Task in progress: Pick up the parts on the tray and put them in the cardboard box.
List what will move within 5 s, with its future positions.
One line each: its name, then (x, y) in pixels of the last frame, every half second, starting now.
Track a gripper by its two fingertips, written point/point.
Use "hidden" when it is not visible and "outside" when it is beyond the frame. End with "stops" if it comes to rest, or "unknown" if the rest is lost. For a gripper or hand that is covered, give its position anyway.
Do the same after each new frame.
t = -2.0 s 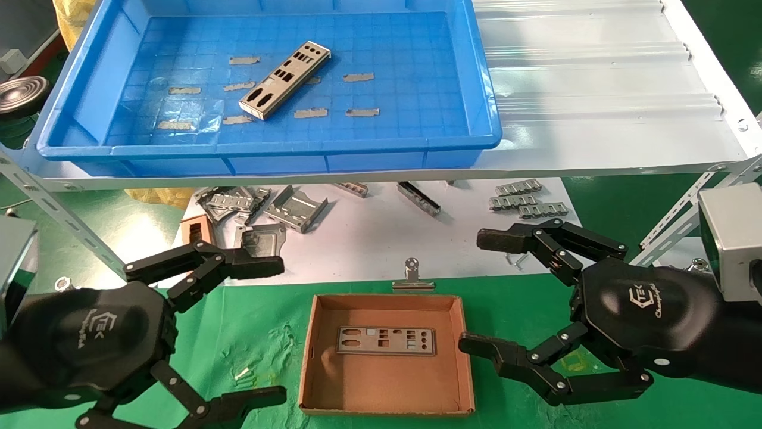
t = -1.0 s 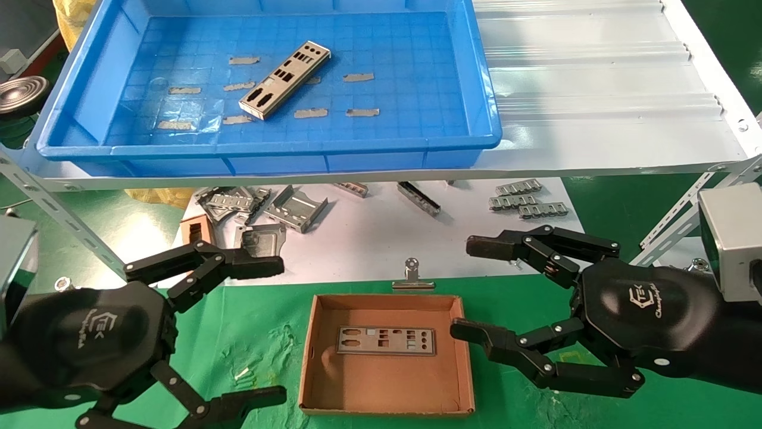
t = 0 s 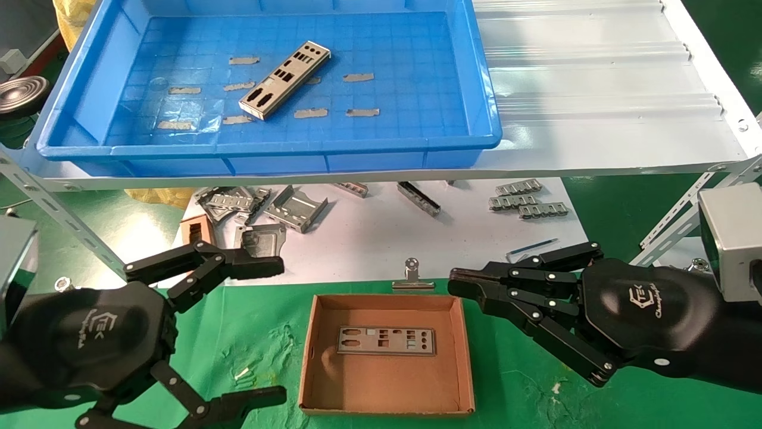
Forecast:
perforated metal I/O plate: (285, 79) (285, 79) (285, 79) (285, 79) (285, 79) (285, 78) (280, 56) (280, 37) (289, 29) (349, 154) (377, 292)
robot's left gripper: (277, 360)/(274, 261) (299, 148)/(276, 89) (314, 63)/(279, 29) (312, 82)/(278, 51) (310, 83)/(278, 54) (307, 77)/(284, 58) (302, 59)/(288, 47) (298, 31)/(283, 18) (312, 29)/(299, 15) (352, 146)/(347, 123) (375, 334)/(377, 309)
robot's right gripper: (450, 285)/(452, 271) (450, 280)/(451, 275) (450, 280)/(451, 275) (450, 284)/(452, 272) (452, 303)/(458, 256) (461, 328)/(471, 240) (467, 338)/(477, 235) stops

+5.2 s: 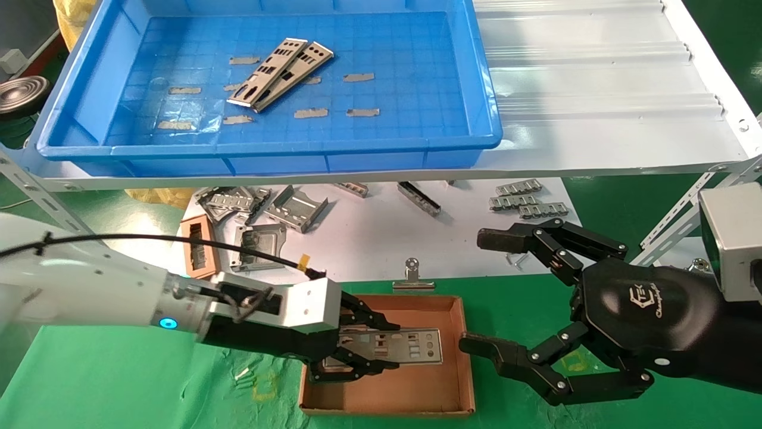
robot's left gripper: (382, 351)/(383, 329) (386, 355)/(388, 334) (389, 352)/(391, 323) (397, 383)/(398, 329) (391, 381)/(390, 316) (371, 356)/(365, 289) (339, 343)/(331, 270) (300, 354)/(294, 267) (273, 388)/(273, 282) stops

